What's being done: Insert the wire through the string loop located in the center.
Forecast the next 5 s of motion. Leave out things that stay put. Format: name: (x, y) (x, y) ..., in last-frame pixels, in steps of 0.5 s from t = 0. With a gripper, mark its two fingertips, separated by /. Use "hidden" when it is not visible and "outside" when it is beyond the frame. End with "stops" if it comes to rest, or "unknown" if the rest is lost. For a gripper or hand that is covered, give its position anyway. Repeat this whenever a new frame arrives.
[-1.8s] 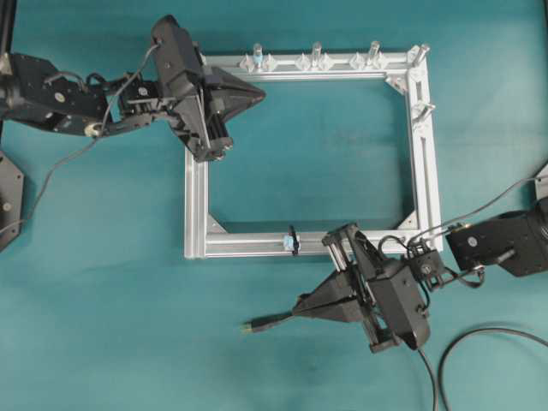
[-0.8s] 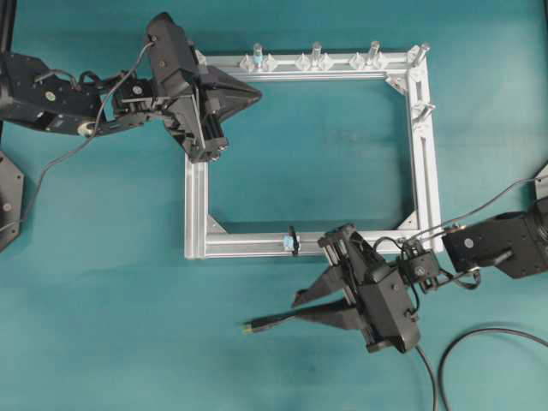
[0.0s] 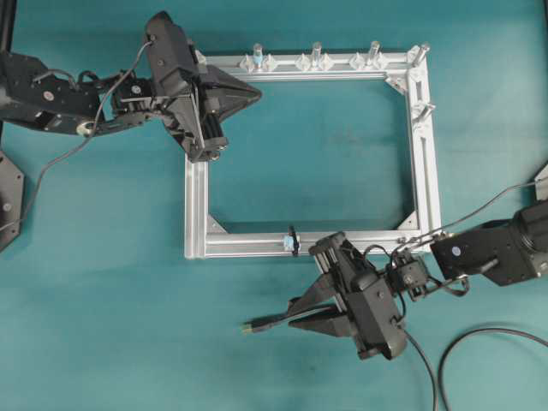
black USB cable: (411, 339) (411, 339) (411, 339) (411, 339) (411, 340) (415, 340) (426, 339) (436, 338) (444, 331) (451, 315) (458, 302)
robot's left gripper: (257, 92)/(259, 97) (257, 93)/(258, 98) (256, 94)/(258, 99) (256, 101)/(258, 106) (256, 101)/(258, 106) (256, 101)/(258, 106) (255, 102)/(257, 107) (255, 102)/(257, 107) (256, 104)/(258, 109) stops
robot's right gripper: (295, 336)/(285, 316) (297, 337)/(287, 315) (296, 337)/(286, 315) (293, 338)/(284, 317) (292, 328)/(289, 322) (293, 328)/(290, 322) (301, 325)/(298, 318) (328, 314)/(325, 307) (336, 309)/(333, 302) (353, 266)/(351, 259) (368, 247)/(366, 240)

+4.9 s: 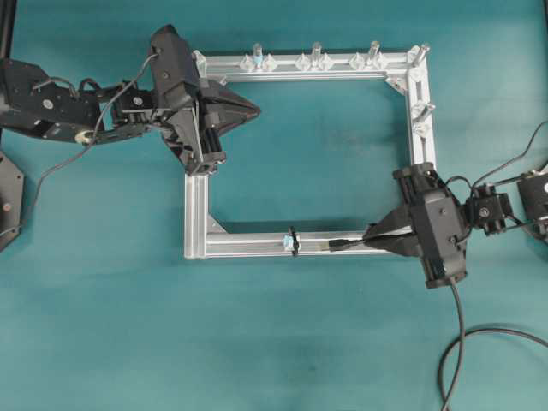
black USB cable: (458, 303) (456, 300) (456, 300) (446, 300) (435, 301) (414, 298) (407, 297) stops
robot's left gripper: (257, 108)/(259, 113) (257, 109)/(259, 114) (257, 109)/(259, 114) (257, 109)/(259, 114) (257, 109)/(259, 114) (258, 111)/(259, 116) (257, 113)/(258, 117) (256, 113)/(258, 118) (256, 146)/(260, 168) (257, 187)/(257, 242) (260, 209)/(256, 265)
robot's right gripper: (367, 248)/(365, 241) (366, 241)/(365, 235) (366, 240)/(365, 234) (364, 240)/(362, 233) (335, 244)/(334, 237) (305, 246)/(303, 239) (299, 241)/(298, 234) stops

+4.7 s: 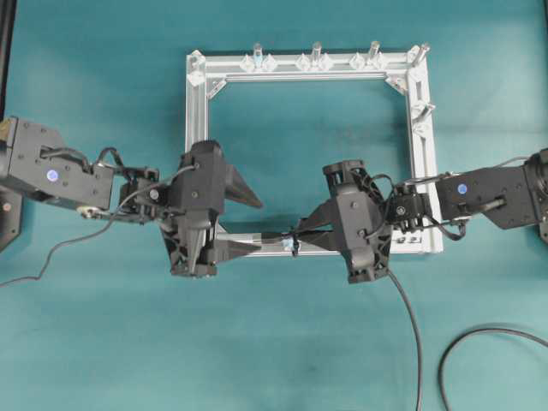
black USB cable: (405, 297) (405, 297) (405, 297) (405, 297) (405, 297) (405, 297) (405, 297) (405, 297) (390, 295) (359, 290) (334, 287)
robot's left gripper: (261, 202)/(258, 258) (260, 209)/(256, 266) (275, 215)/(272, 270) (278, 220)/(276, 271) (273, 230)/(271, 257) (272, 232)/(271, 249) (272, 231)/(271, 248) (272, 231)/(271, 248) (268, 231)/(267, 248) (224, 224)/(223, 242) (182, 220)/(181, 237)
robot's right gripper: (296, 241)/(295, 234) (296, 240)/(295, 233) (296, 240)/(295, 233) (296, 240)/(295, 233) (296, 240)/(295, 233) (296, 240)/(295, 233) (298, 241)/(297, 234) (303, 258)/(296, 214) (307, 255)/(300, 210) (326, 252)/(319, 207) (329, 251)/(322, 206)

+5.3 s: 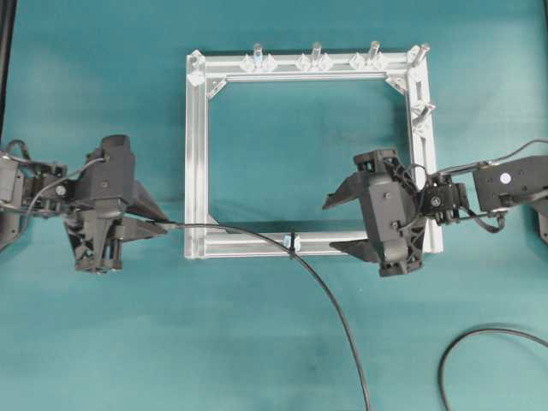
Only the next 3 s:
black USB cable: (322, 285) (320, 283) (317, 281) (321, 276) (327, 272) stops
robot's left gripper: (162, 218)/(162, 235) (156, 219)/(155, 235) (146, 220)/(145, 236) (146, 214)/(145, 243) (152, 208)/(149, 247) (141, 180)/(137, 223) (124, 167)/(121, 210)
robot's right gripper: (329, 251)/(322, 206) (329, 251)/(322, 206) (329, 251)/(322, 206) (329, 251)/(322, 206) (329, 250)/(322, 204) (336, 227)/(331, 178) (346, 224)/(341, 175)

